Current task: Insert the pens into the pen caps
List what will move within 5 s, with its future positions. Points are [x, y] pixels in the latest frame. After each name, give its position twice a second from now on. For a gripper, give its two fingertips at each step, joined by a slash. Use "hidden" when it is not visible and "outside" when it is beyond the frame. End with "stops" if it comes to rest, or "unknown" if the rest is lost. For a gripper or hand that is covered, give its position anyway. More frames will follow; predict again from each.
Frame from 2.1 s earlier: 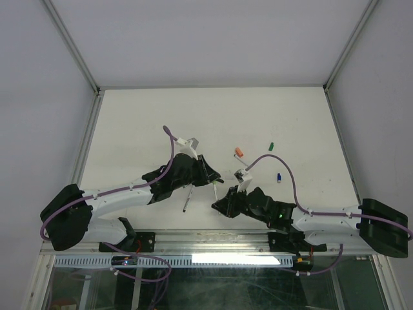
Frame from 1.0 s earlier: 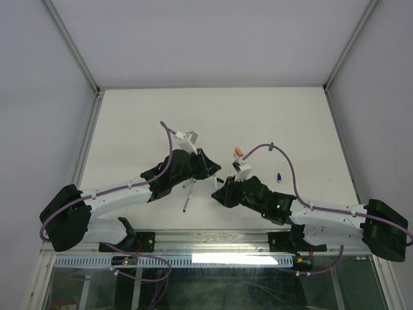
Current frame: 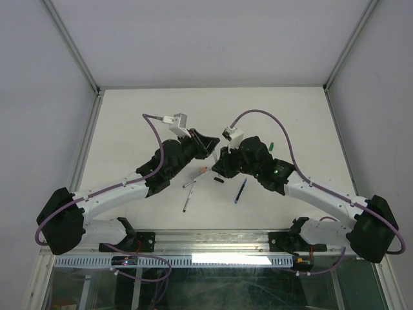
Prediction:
white highlighter pen with green end: [216, 161] [219, 154] [222, 151] [223, 155] [222, 163] [221, 173] [225, 175] [232, 174] [234, 176] [229, 176] [225, 173]
lime green pen cap: hidden hidden hidden hidden hidden hidden [227, 159] [236, 157] [235, 159] [226, 159] [220, 157]
robot's left gripper: [217, 141]/[219, 141] [216, 133]/[218, 132] [218, 131]/[220, 131] [217, 132]/[219, 132] [221, 143]/[223, 142] [223, 156]/[226, 156] [225, 169]/[230, 169] [215, 166]/[222, 167] [204, 157]/[212, 159] [196, 148]/[204, 149] [189, 143]/[197, 143]
robot's right gripper: [213, 165]/[215, 164] [216, 155]/[217, 154] [220, 155]/[221, 154] [219, 155]/[220, 154] [219, 167]/[220, 166] [216, 181]/[217, 180] [218, 179]/[219, 179] [228, 177]/[229, 176] [228, 182]/[228, 180] [221, 182]/[222, 181] [218, 179]/[218, 178]

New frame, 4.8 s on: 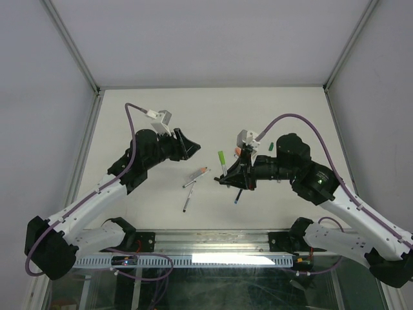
white highlighter pen with green end: [226, 174] [223, 171] [237, 162] [256, 171] [263, 171] stops
lime green pen cap: [221, 158] [218, 155] [236, 144] hidden hidden hidden hidden hidden [261, 159] stops
robot's left gripper: [191, 145]/[199, 145] [189, 142]/[197, 142] [181, 133]/[190, 132] [179, 134]/[189, 135] [179, 135]/[189, 135] [179, 135]/[188, 135] [178, 135]/[188, 135] [179, 141]/[190, 142] [192, 167]/[201, 171] [189, 181]/[198, 185] [189, 191]/[197, 194]
robot's right gripper: [220, 180]/[220, 178] [218, 176]/[218, 175] [235, 167]/[237, 167] [256, 176]/[257, 176] [264, 178]/[266, 178] [262, 178]/[266, 178] [262, 168]/[267, 168] [260, 165]/[265, 166] [258, 169]/[263, 169] [257, 171]/[262, 172] [257, 172]/[262, 172]

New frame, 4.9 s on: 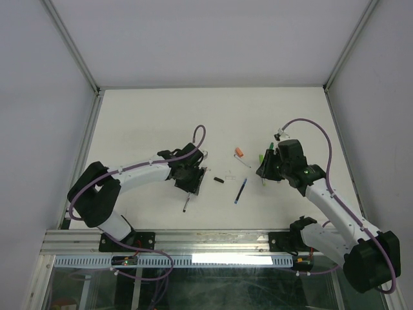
white pen with black end: [189, 196] [189, 196] [190, 196] [206, 187] [220, 180] [224, 180] [229, 180] [234, 180] [238, 180] [240, 176] [243, 173]
robot's left gripper: [189, 190]/[197, 193] [190, 192]/[196, 195] [190, 192]/[193, 193] [207, 182]/[210, 182] [220, 176]/[222, 176] [223, 175]/[226, 176] [222, 175]/[227, 175] [214, 167]/[222, 167] [206, 165]/[214, 165] [205, 160]/[213, 159] [203, 157]/[211, 155]
robot's right gripper: [257, 172]/[262, 172] [257, 172]/[262, 173] [259, 169]/[263, 170] [248, 176]/[255, 179] [222, 186]/[229, 186] [218, 183]/[222, 183] [217, 181]/[218, 181] [225, 184]/[226, 184] [233, 182]/[234, 182] [237, 179]/[239, 179] [242, 176]/[243, 175]

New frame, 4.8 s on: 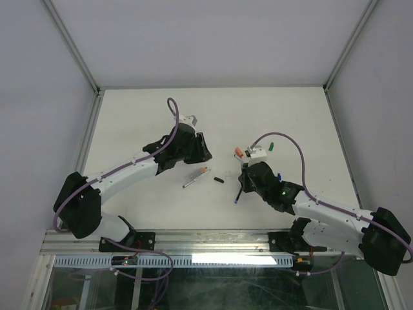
white pen with black end: [242, 173] [246, 172] [250, 170] [250, 165] [257, 158] [264, 162] [263, 163] [262, 164] [262, 165] stops
black pen cap: [219, 180] [219, 180] [219, 180] [219, 180] [219, 180] [219, 180] [220, 180] [220, 180] [219, 182] [214, 184] [210, 185]
robot's left gripper: [203, 157]/[211, 156] [207, 151]/[215, 150] [207, 158]/[215, 159] [203, 160]/[212, 163] [206, 166]/[216, 167] [208, 175]/[220, 173] [214, 178]/[225, 175] [212, 180]/[222, 178] [214, 180]/[219, 179] [211, 180]/[214, 180] [207, 181]/[214, 182]
robot's right gripper: [240, 177]/[241, 177] [244, 170]/[245, 170] [248, 172]/[249, 172] [245, 167]/[246, 167] [253, 159]/[254, 159] [259, 162]/[261, 163] [258, 164]/[259, 164] [258, 166]/[259, 166] stops

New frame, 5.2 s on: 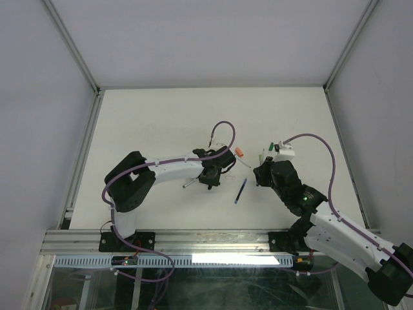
white pen with black end: [260, 167] [260, 169] [250, 176] [233, 192] [223, 196] stops
black pen cap: [210, 185] [210, 185] [212, 185] [212, 175] [221, 172] stops
robot's left gripper: [208, 183]/[213, 184] [209, 184]/[212, 184] [211, 182]/[213, 183] [213, 173]/[215, 172] [222, 170]/[224, 170] [222, 171]/[224, 170] stops
robot's right gripper: [256, 169]/[257, 169] [256, 171]/[257, 171] [246, 179]/[247, 179] [227, 199]/[228, 199] [217, 201]/[218, 201] stops

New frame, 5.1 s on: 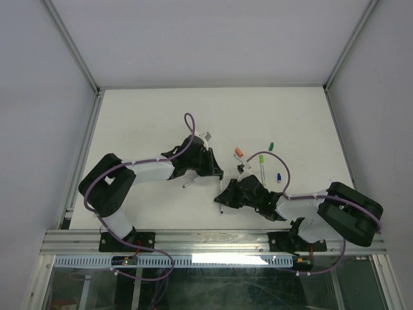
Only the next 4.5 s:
white pen with black end: [221, 195] [220, 191] [221, 189] [220, 189] [217, 189] [216, 189] [216, 188] [219, 180] [223, 163] [222, 154]
black pen cap: [221, 175] [221, 174] [221, 175] [221, 175] [217, 174] [216, 175] [216, 174] [218, 165] [221, 149] [221, 140]
robot's left gripper: [221, 173]/[223, 173] [221, 173]/[222, 173] [220, 173]/[222, 173] [218, 175]/[223, 173] [217, 174]/[224, 173] [218, 174]/[223, 173] [220, 173]/[222, 173] [223, 166]/[225, 165] [227, 146]/[229, 146] [226, 136]/[228, 136]
robot's right gripper: [215, 199]/[216, 199] [214, 195]/[215, 195] [215, 193]/[216, 193] [215, 193]/[216, 193] [211, 192]/[212, 192] [210, 193]/[211, 193] [210, 193]/[211, 193] [214, 184]/[215, 184] [219, 164]/[220, 164] [217, 154]/[218, 154]

